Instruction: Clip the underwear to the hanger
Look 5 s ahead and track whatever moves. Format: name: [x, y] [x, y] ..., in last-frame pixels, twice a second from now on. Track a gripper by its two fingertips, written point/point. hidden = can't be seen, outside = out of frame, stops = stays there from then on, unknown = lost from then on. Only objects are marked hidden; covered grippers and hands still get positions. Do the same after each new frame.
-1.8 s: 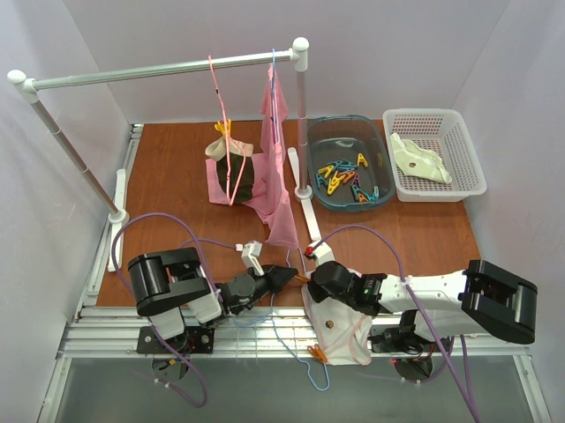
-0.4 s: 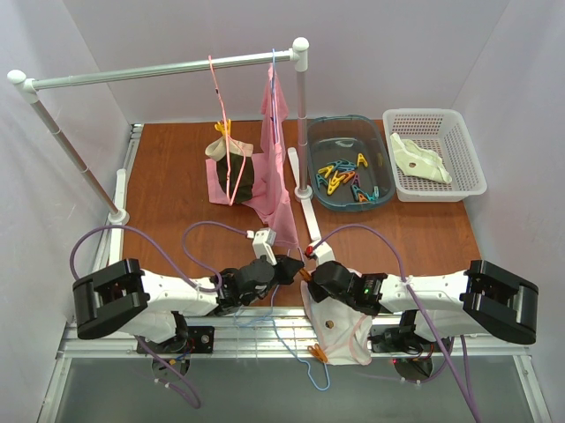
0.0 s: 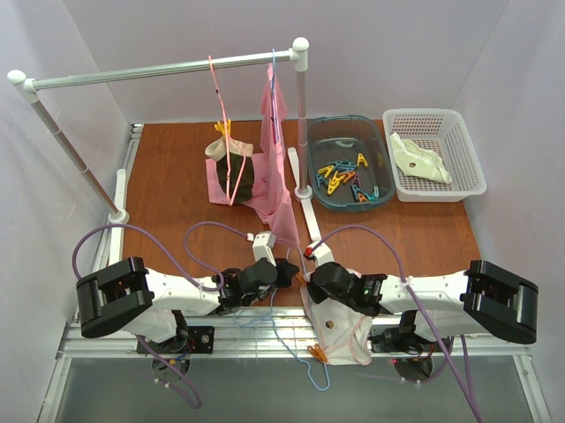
orange clothespin: [301, 279] [302, 280] [305, 282] hidden hidden hidden hidden hidden hidden hidden [291, 287]
left gripper: [299, 267]/[298, 274] [302, 268]/[300, 277] [306, 271]/[305, 280] [309, 275]/[307, 284] [311, 279]/[309, 288] [311, 282]/[309, 290] [309, 285]/[308, 293] [305, 286]/[303, 295] [296, 284]/[296, 293] [268, 250]/[266, 263] [256, 242]/[253, 256]
right gripper: [307, 282]/[312, 293] [307, 282]/[312, 293] [308, 282]/[313, 293] [310, 282]/[314, 293] [311, 282]/[315, 293] [313, 282]/[316, 292] [312, 281]/[316, 291] [311, 280]/[314, 291] [307, 277]/[312, 288] [278, 312]/[290, 325] [263, 331]/[275, 343]

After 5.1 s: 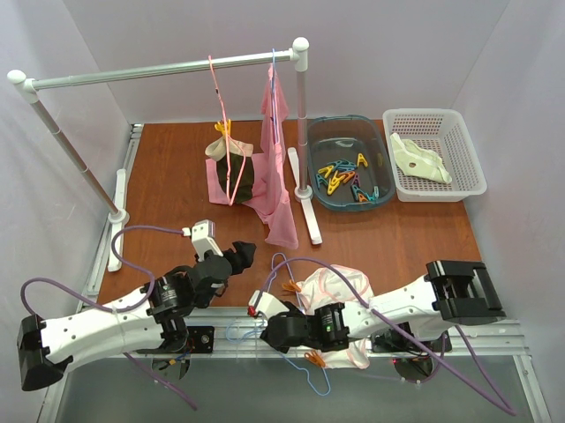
white underwear with pink trim: [336, 316] [336, 316] [336, 316] [336, 319] [326, 312] [326, 311] [317, 327] [313, 325] [308, 318] [302, 307] [296, 296]
light blue wire hanger: [285, 327] [285, 327] [286, 326] [294, 317] [304, 291] [325, 264] [325, 261] [323, 257] [313, 247] [305, 236] [298, 225]
orange clothespin: [291, 287] [291, 287] [295, 285] [317, 274] hidden hidden hidden hidden hidden hidden hidden
orange clothespin: [315, 359] [315, 359] [314, 360] [323, 358] [323, 344] [302, 320] [299, 311] [297, 307] [287, 296] [281, 286] [275, 275]
left gripper: [255, 244]/[252, 257] [251, 246]/[248, 260] [243, 238]/[237, 254] [225, 228]/[221, 245] [224, 230]/[238, 239] [261, 242]/[272, 260] [280, 259]/[284, 283] [296, 271]/[300, 287] [295, 272]/[295, 275] [288, 260]/[288, 264] [282, 249]/[282, 253]
right gripper: [261, 333]/[273, 345] [260, 330]/[270, 342] [261, 329]/[267, 335] [270, 317]/[273, 321] [282, 291]/[282, 296] [295, 259]/[294, 263] [296, 253]/[295, 257] [301, 250]/[297, 256] [314, 242]/[300, 256] [319, 240]/[302, 254] [323, 237]/[305, 252]

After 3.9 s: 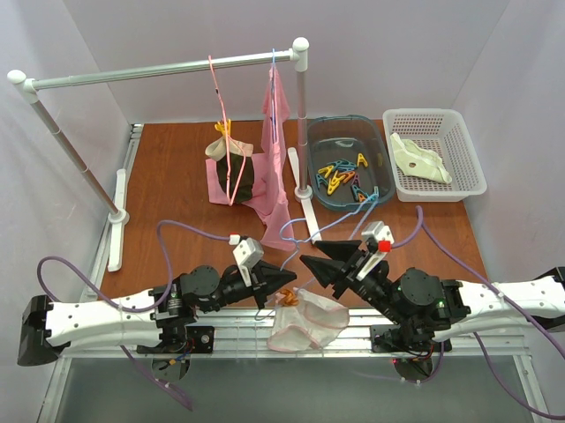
white underwear with pink trim: [309, 321] [303, 309] [297, 298] [291, 287] [285, 275] [279, 264] [272, 252] [266, 241] [260, 230] [254, 218] [248, 207]
light blue wire hanger: [314, 249] [307, 238] [299, 227] [291, 216] [284, 205] [276, 194] [269, 183] [261, 172] [253, 161] [246, 150] [238, 139]
orange clothespin: [289, 298] [283, 288] [277, 277] [271, 267] [265, 257] [259, 247] [252, 236] [246, 226] [240, 216] [234, 205] [228, 195]
pink wire hanger: [230, 141] [231, 140] [233, 139] [235, 138] [237, 137] [238, 136] [240, 135] [242, 134] [244, 133] stops
left gripper: [296, 274]/[296, 278] [290, 263]/[290, 267] [284, 251]/[284, 255] [278, 240]/[278, 244] [272, 229]/[272, 233] [266, 217]/[266, 222] [260, 206]/[260, 211] [254, 195]/[254, 200] [247, 183]/[247, 189] [241, 172]/[241, 178] [235, 161]/[235, 167]
right gripper: [313, 242]/[299, 256] [318, 240]/[302, 254] [322, 238]/[304, 252] [326, 235]/[307, 250] [330, 233]/[309, 248] [335, 231]/[311, 245] [339, 228]/[314, 243] [343, 226]/[316, 241] [347, 223]/[319, 239] [352, 221]/[321, 236] [356, 219]/[324, 234]

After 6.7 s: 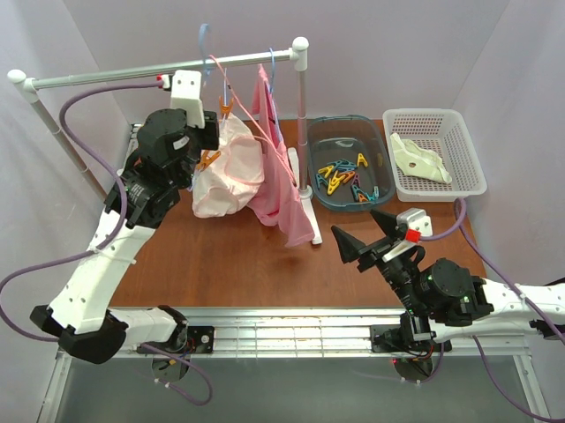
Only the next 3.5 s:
white underwear with pink trim: [227, 167] [185, 174] [189, 177] [177, 193] [162, 203] [165, 189] [168, 174] [170, 166]
light blue wire hanger: [212, 101] [174, 117] [165, 118] [145, 131] [133, 143] [138, 136] [143, 128] [147, 123]
orange clothespin: [226, 108] [185, 117] [183, 122] [168, 134] [153, 144] [157, 132] [161, 121] [163, 115]
orange clothespin: [207, 160] [179, 163] [172, 168] [157, 184] [149, 195] [154, 185] [159, 174] [162, 168]
pink wire hanger: [253, 128] [215, 122] [210, 128] [207, 128] [204, 130] [199, 134] [193, 139] [190, 141]
dark green underwear with beige band: hidden hidden hidden hidden [187, 173] [192, 166] [197, 159] [200, 155]
yellow clothespin: hidden hidden hidden hidden [173, 135] [179, 129] [184, 123] [187, 119]
pink garment on blue hanger: [273, 169] [267, 167] [266, 169] stops
left gripper: [215, 122]/[215, 129] [181, 125]/[181, 132] [168, 128]/[169, 136] [148, 141]/[150, 148] [137, 154]/[141, 164] [137, 153]/[144, 167] [138, 151]/[148, 171] [138, 150]/[150, 173]
right gripper: [371, 211]/[332, 226] [362, 212]/[322, 229] [358, 213]/[319, 231] [353, 214]/[314, 232] [350, 214]/[311, 233] [352, 214]/[313, 233] stops

